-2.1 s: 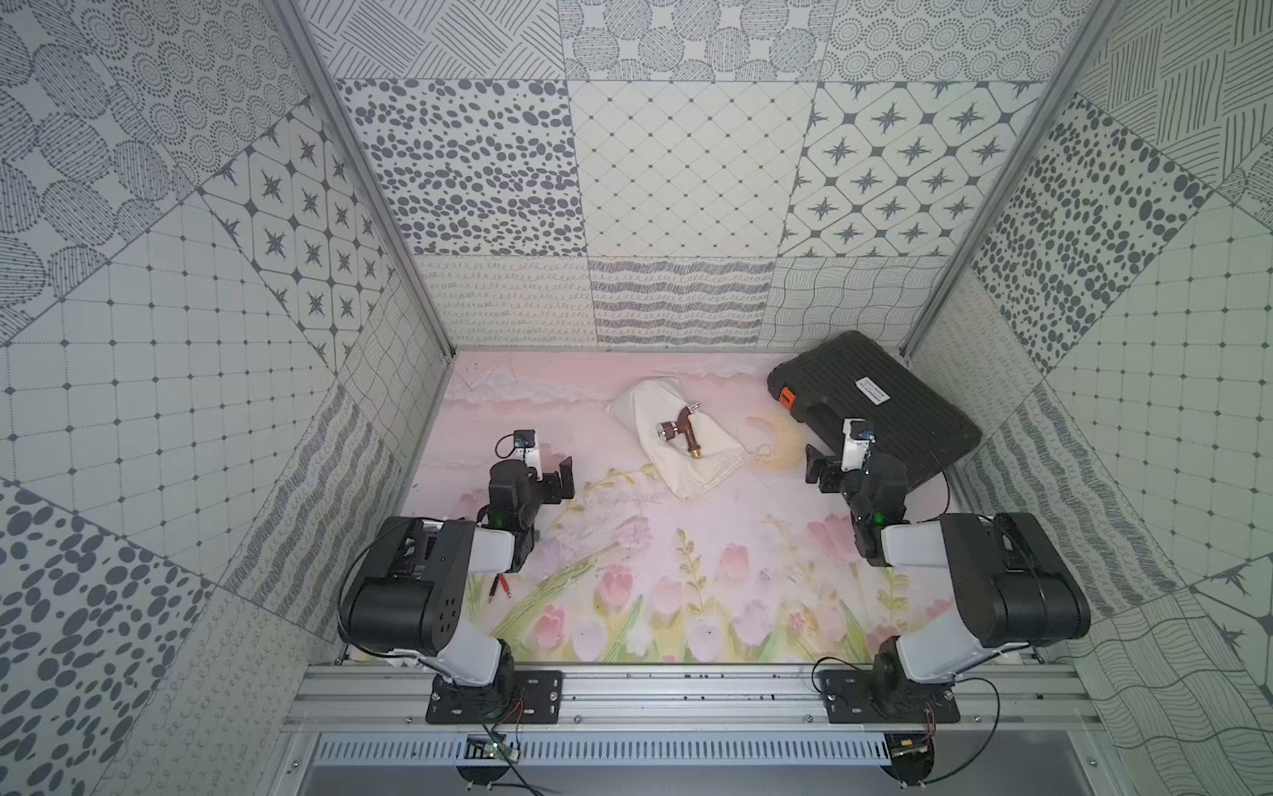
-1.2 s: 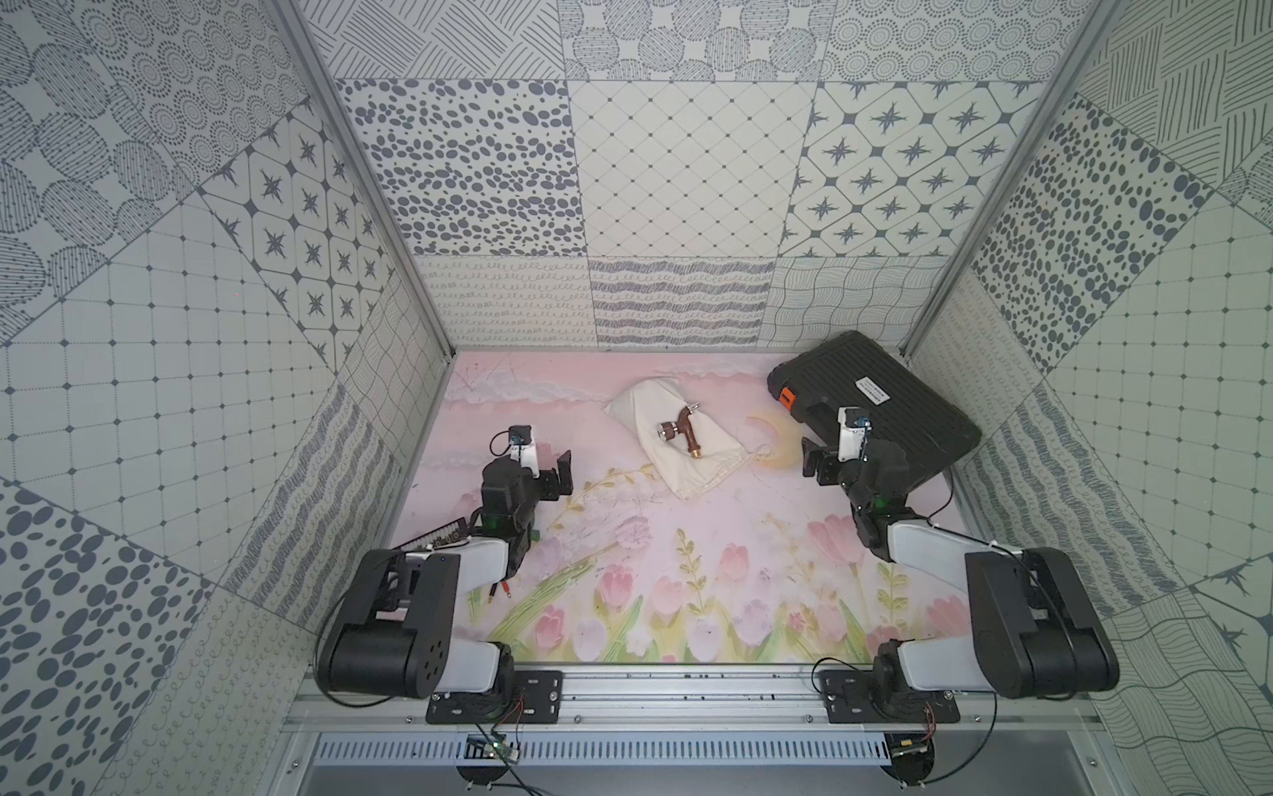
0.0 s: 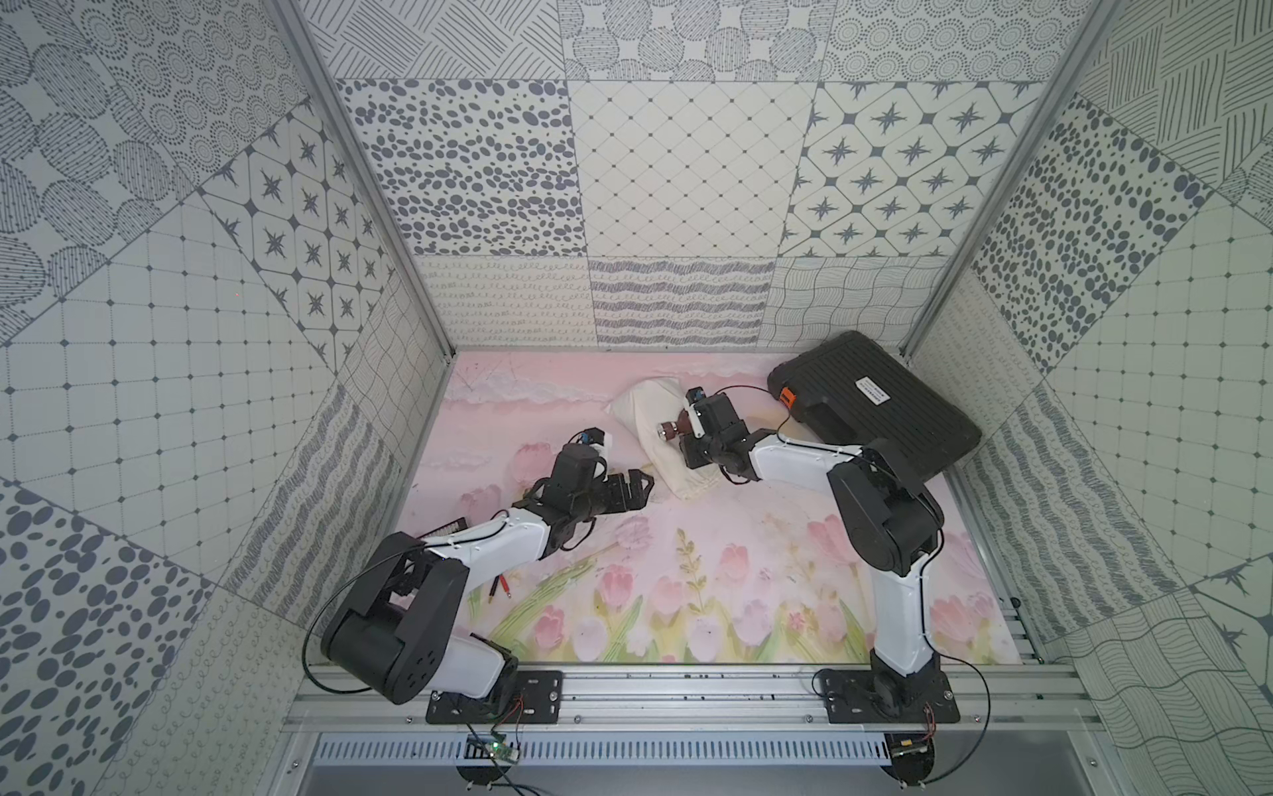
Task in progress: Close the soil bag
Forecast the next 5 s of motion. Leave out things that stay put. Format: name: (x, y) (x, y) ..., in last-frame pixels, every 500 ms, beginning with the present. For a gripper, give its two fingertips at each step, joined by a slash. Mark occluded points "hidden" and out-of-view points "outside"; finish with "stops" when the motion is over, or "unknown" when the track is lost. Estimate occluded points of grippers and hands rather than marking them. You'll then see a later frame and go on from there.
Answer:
red-brown faucet: (680, 428) (680, 428) (792, 432) (820, 521) stops
robot's left gripper: (614, 486)/(652, 481) (617, 487)/(655, 481) (630, 483)/(669, 482) (675, 478)/(713, 496) (684, 481)/(707, 501) (680, 495)/(681, 495) (666, 472)/(667, 472) (660, 453)/(661, 454) (658, 449)/(659, 449) (639, 415)/(640, 416) (610, 406)/(636, 420)
robot's right gripper: (682, 445)/(702, 439) (688, 436)/(696, 434) (792, 447)/(802, 449) (813, 524)/(835, 531) (802, 493)/(840, 505) (756, 473)/(795, 479) (746, 473)/(785, 472) (735, 472)/(774, 466) (736, 442)/(762, 435) (746, 382)/(747, 382) (730, 376)/(731, 376)

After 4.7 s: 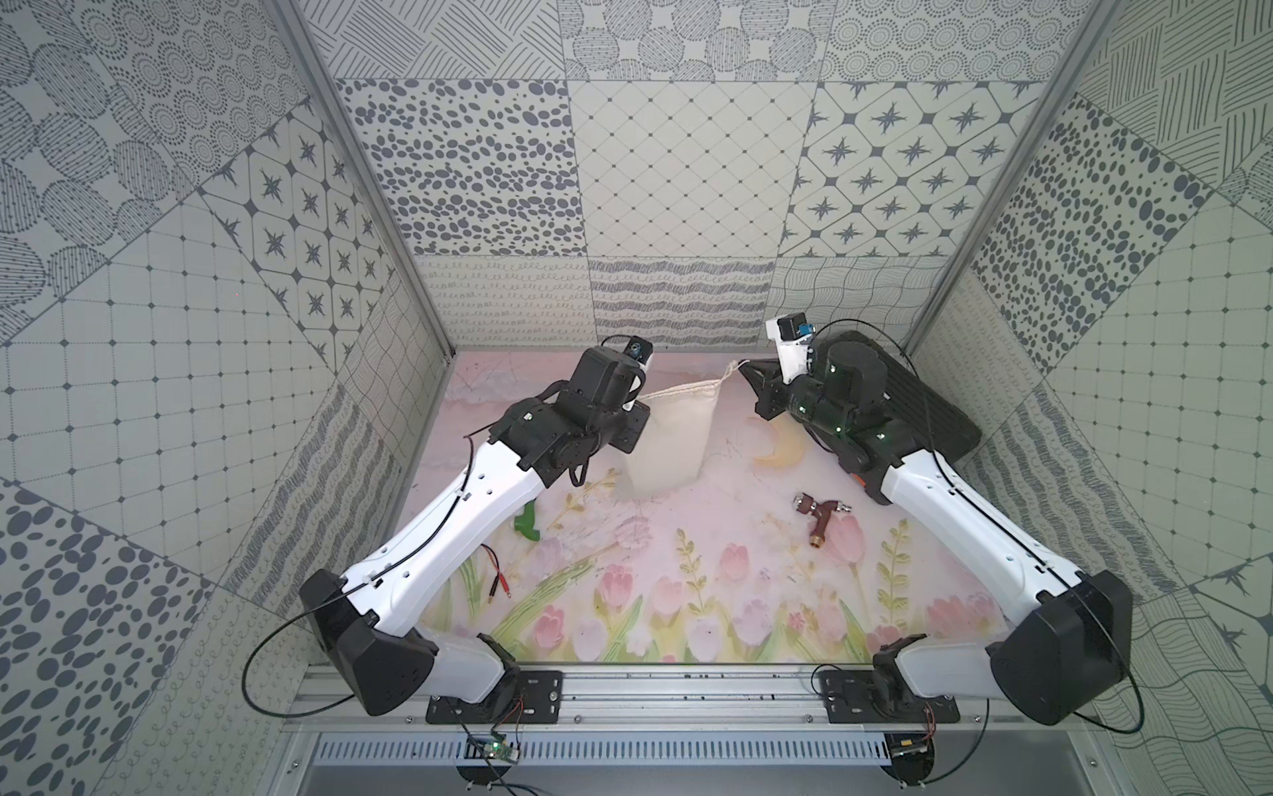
cream drawstring cloth bag: (672, 436) (667, 457) (666, 462) (672, 464) (674, 478) (687, 474) (697, 470) (697, 472) (693, 490) (684, 483) (671, 463)
robot's left gripper: (626, 404)/(627, 405) (629, 399)/(665, 419) (720, 380)/(740, 392) (727, 399)/(734, 403) (700, 422)/(706, 425) (650, 435)/(668, 442) (728, 386)/(753, 401) (771, 403)/(787, 414) (762, 431)/(764, 432) (728, 454)/(734, 458) (683, 413)/(686, 414)
robot's right gripper: (741, 366)/(741, 365) (729, 371)/(729, 371) (730, 375)/(731, 375) (739, 377)/(740, 377) (786, 377)/(787, 376) (807, 347)/(808, 347) (775, 348)/(775, 348) (775, 352)/(776, 352) (797, 371)/(798, 371) (824, 371)/(825, 371) (808, 372)/(808, 372)

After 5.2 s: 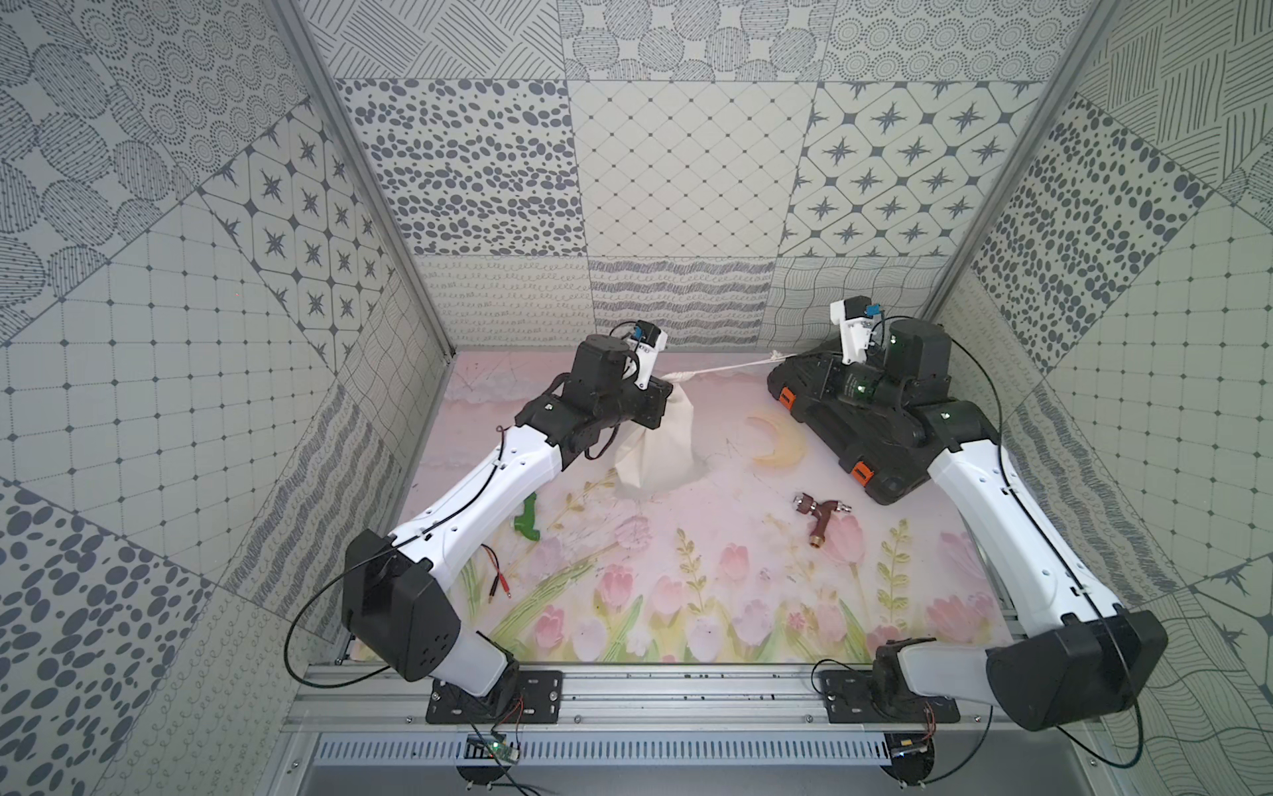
cream drawstring cloth bag: (656, 440) (625, 461) (621, 474) (621, 474) (622, 477) (623, 478) (625, 478) (627, 478) (630, 480) (636, 482) (655, 478)
robot's left gripper: (665, 386)/(668, 387) (636, 432)/(639, 433) (635, 452)/(638, 454) (634, 452)/(637, 453) (630, 461)/(637, 464) (662, 421)/(677, 430) (687, 424)/(693, 427) (696, 424)/(696, 424) (701, 431)/(702, 431) (702, 433)/(704, 435) (710, 436)/(711, 436)
robot's right gripper: (789, 360)/(790, 360) (734, 410)/(763, 403) (683, 443)/(703, 418) (660, 446)/(671, 427) (681, 426)/(681, 425) (684, 408)/(684, 407) (687, 404)/(687, 403) (687, 404)/(688, 404) (704, 404)/(705, 403) (726, 397)/(726, 396) (735, 395)/(736, 394)

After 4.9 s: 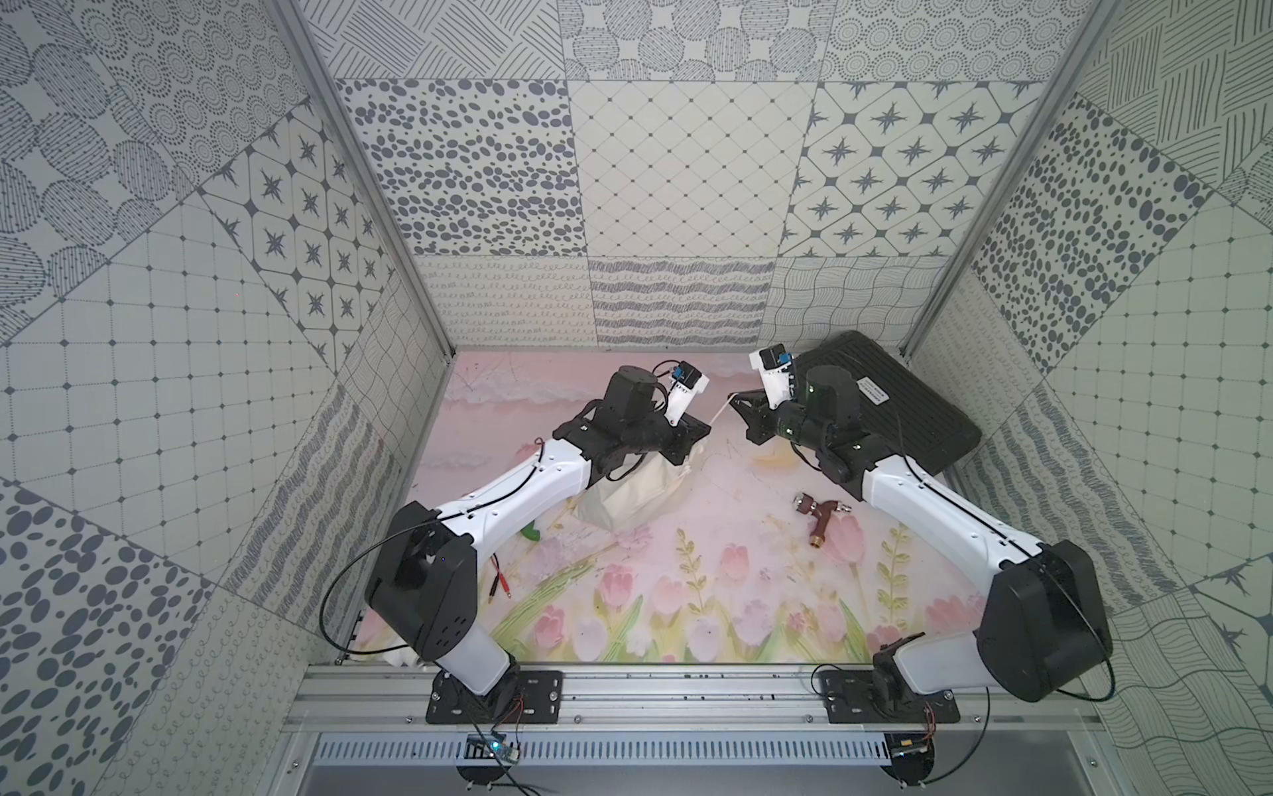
cream drawstring cloth bag: (640, 486) (711, 446) (781, 406) (787, 397) (676, 430) (625, 452) (631, 452) (655, 445) (668, 442) stops
robot's left gripper: (706, 434)/(707, 434) (720, 448)/(720, 449) (683, 537)/(687, 539) (661, 513)/(681, 524) (631, 440)/(665, 447) (634, 401)/(661, 406) (648, 364)/(673, 370) (664, 378)/(682, 385) (677, 396)/(700, 405) (660, 428)/(686, 438) (669, 421)/(692, 429)
robot's right gripper: (734, 395)/(734, 394) (741, 403)/(742, 403) (831, 284)/(832, 284) (798, 298)/(799, 297) (700, 294)/(701, 294) (668, 334)/(669, 333) (670, 334)/(670, 333) (672, 343)/(673, 342) (679, 349)/(680, 349) stops

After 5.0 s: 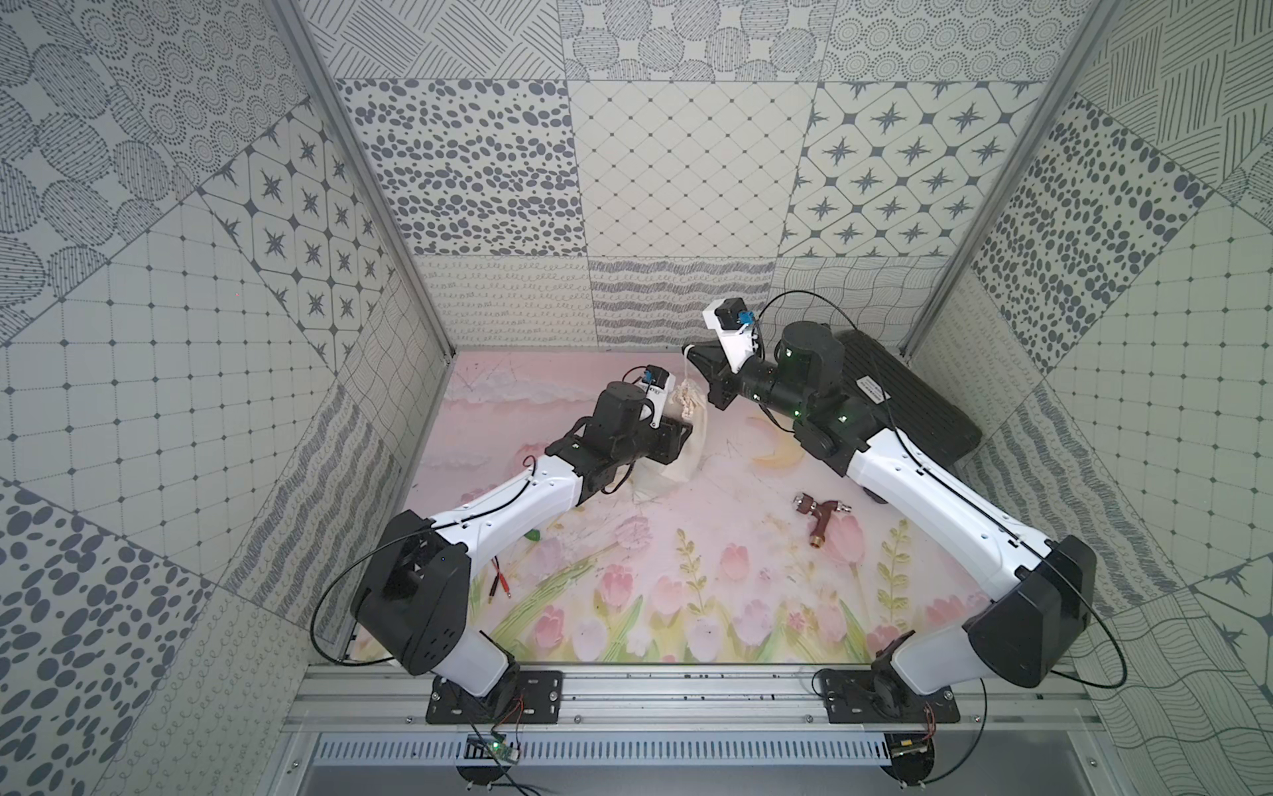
cream drawstring cloth bag: (668, 442) (656, 432) (643, 436) (642, 459) (644, 466) (651, 475) (654, 482) (656, 486) stops
robot's left gripper: (672, 422)/(691, 428) (635, 400)/(636, 401) (582, 402)/(582, 402) (613, 421)/(636, 426) (676, 407)/(697, 419) (704, 416)/(705, 417) (711, 458)/(712, 459) (720, 469)/(723, 471) stops
robot's right gripper: (682, 351)/(682, 350) (718, 339)/(719, 338) (714, 364)/(714, 364) (688, 368)/(689, 367) (687, 368)/(688, 368) (708, 370)/(708, 370) (737, 419)/(737, 418) (751, 414)/(752, 413) (768, 422)/(768, 422) stops

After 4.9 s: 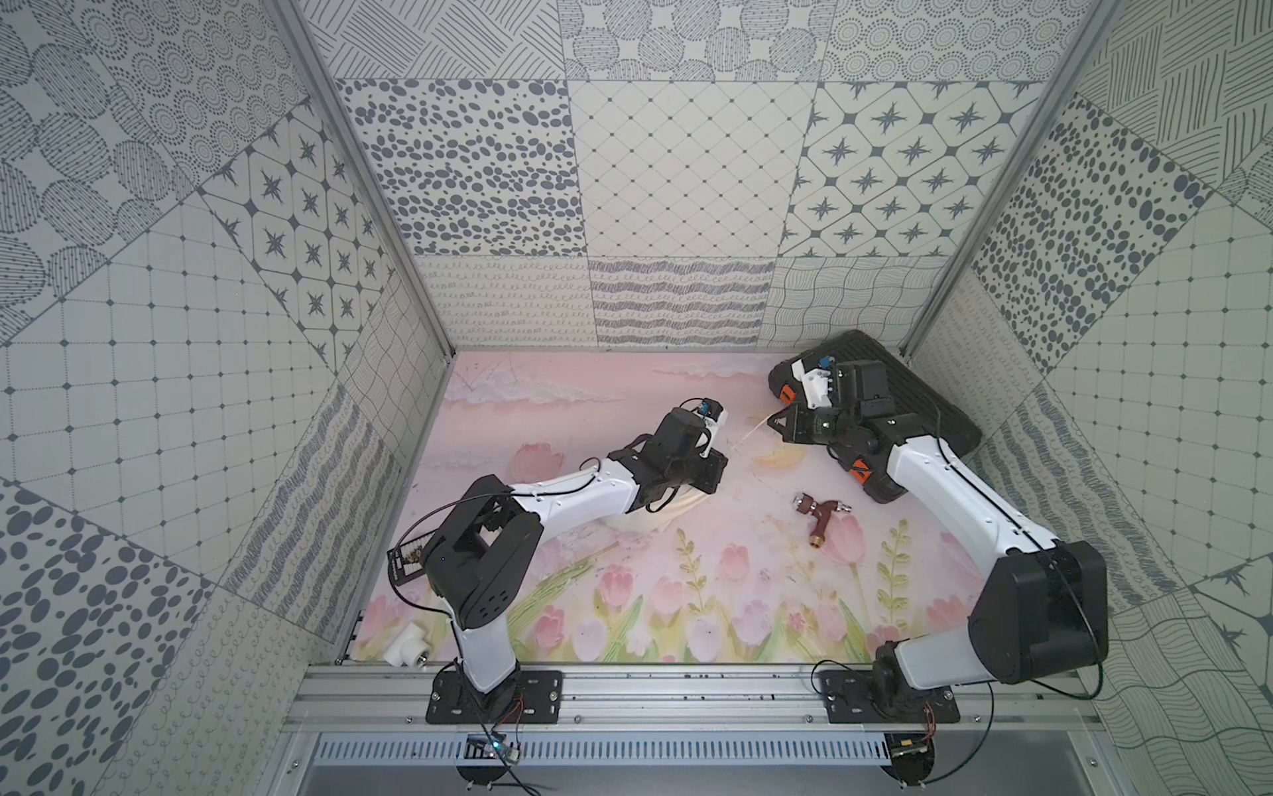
cream drawstring cloth bag: (666, 484) (666, 484) (671, 478) (676, 472) (679, 470) (681, 472) (684, 476) (692, 485) (697, 488) stops
robot's left gripper: (715, 465)/(722, 468) (708, 464)/(717, 467) (686, 459)/(707, 470) (700, 428)/(723, 439) (723, 394)/(741, 403) (741, 387)/(746, 391) (749, 415)/(749, 416) (766, 437)/(766, 437) (774, 439)/(775, 440) (778, 441)/(779, 442) (772, 450)/(775, 452)
robot's right gripper: (774, 417)/(774, 417) (769, 415)/(770, 415) (751, 360)/(752, 360) (742, 355)/(743, 355) (739, 357)/(739, 357) (741, 359)/(742, 358) (748, 370)/(749, 370) (757, 386)/(757, 386) (767, 383)/(768, 382) (781, 380)/(782, 380) (782, 387)/(783, 387)

